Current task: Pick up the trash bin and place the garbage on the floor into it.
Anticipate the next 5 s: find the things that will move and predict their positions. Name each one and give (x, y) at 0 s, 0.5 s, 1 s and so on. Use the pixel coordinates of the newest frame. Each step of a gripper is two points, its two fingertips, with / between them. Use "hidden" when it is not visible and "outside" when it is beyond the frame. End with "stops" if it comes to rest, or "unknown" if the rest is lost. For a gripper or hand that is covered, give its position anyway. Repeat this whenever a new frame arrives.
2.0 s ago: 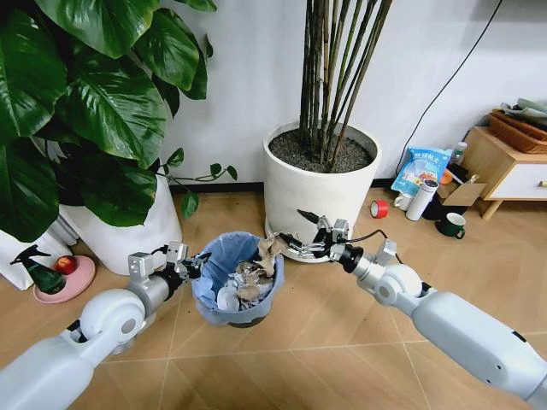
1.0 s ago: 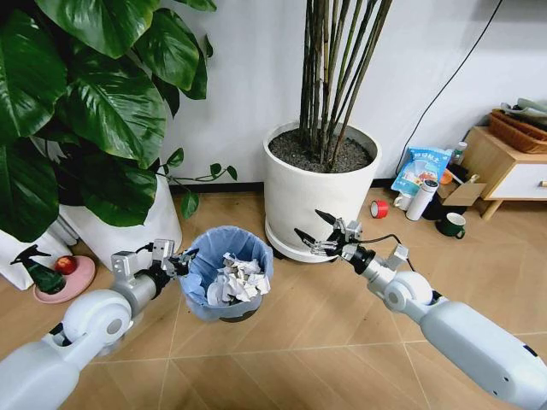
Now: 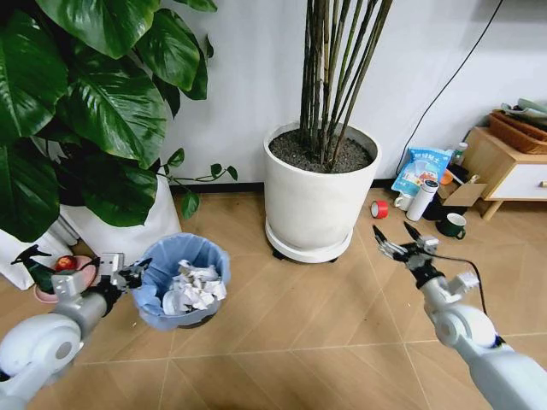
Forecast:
trash bin with blue liner: (181, 281) (171, 281) (170, 281) (169, 281) (168, 281) (167, 280) stops
crumpled paper: (203, 291) (190, 290) (189, 290) (187, 291) (186, 291) (185, 291) stops
robot's left gripper: (152, 260)/(153, 260) (134, 262)/(134, 262) (131, 265)/(131, 265) (130, 264)/(130, 264) (131, 263)/(131, 263) stops
robot's right gripper: (397, 218)/(372, 223) (421, 248)/(393, 251) (434, 258)/(405, 259) (432, 265)/(402, 266) (434, 267)/(404, 268) stops

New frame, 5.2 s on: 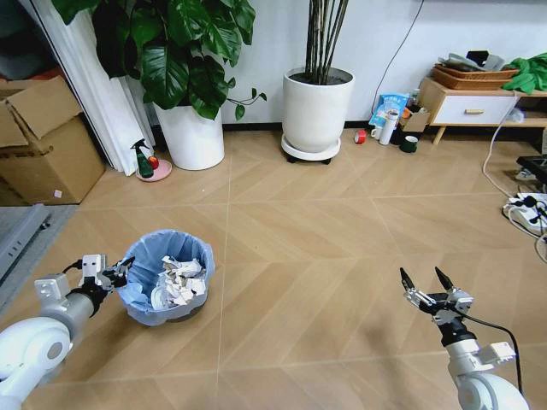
trash bin with blue liner: (166, 277) (166, 277) (166, 277) (167, 277) (167, 276) (168, 278) (150, 282) (146, 287) (144, 294) stops
crumpled paper: (183, 288) (183, 288) (183, 289) (183, 289) (184, 289) (183, 290) (167, 283) (157, 278) stops
robot's left gripper: (130, 259)/(130, 259) (130, 261)/(131, 261) (131, 260)/(131, 260) (131, 259)/(131, 259) (130, 258)/(130, 258) (131, 259)/(131, 259) (114, 268)/(114, 268) (107, 275)/(107, 275) (105, 279)/(109, 278) (84, 278)/(107, 270) (82, 228)/(118, 221)
robot's right gripper: (434, 268)/(404, 270) (433, 269)/(403, 271) (433, 269)/(403, 271) (434, 270)/(405, 271) (436, 269)/(406, 271) (438, 269)/(408, 272) (442, 271)/(412, 274) (438, 269)/(408, 274) (436, 270)/(406, 274) (439, 267)/(409, 272) (434, 241)/(403, 241)

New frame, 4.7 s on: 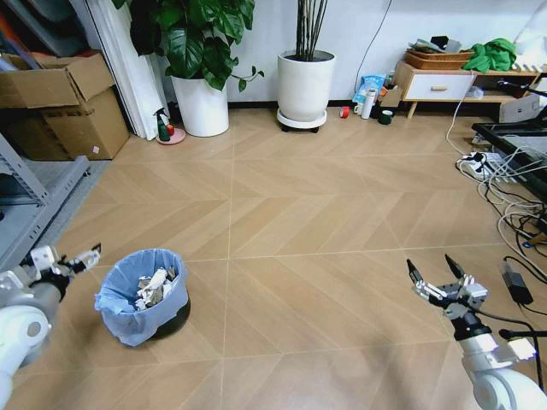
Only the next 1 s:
robot's left gripper: (64, 257)/(96, 245) (102, 228)/(138, 223) (115, 237)/(149, 234)
robot's right gripper: (443, 256)/(411, 261) (409, 232)/(382, 230) (356, 227)/(332, 226)

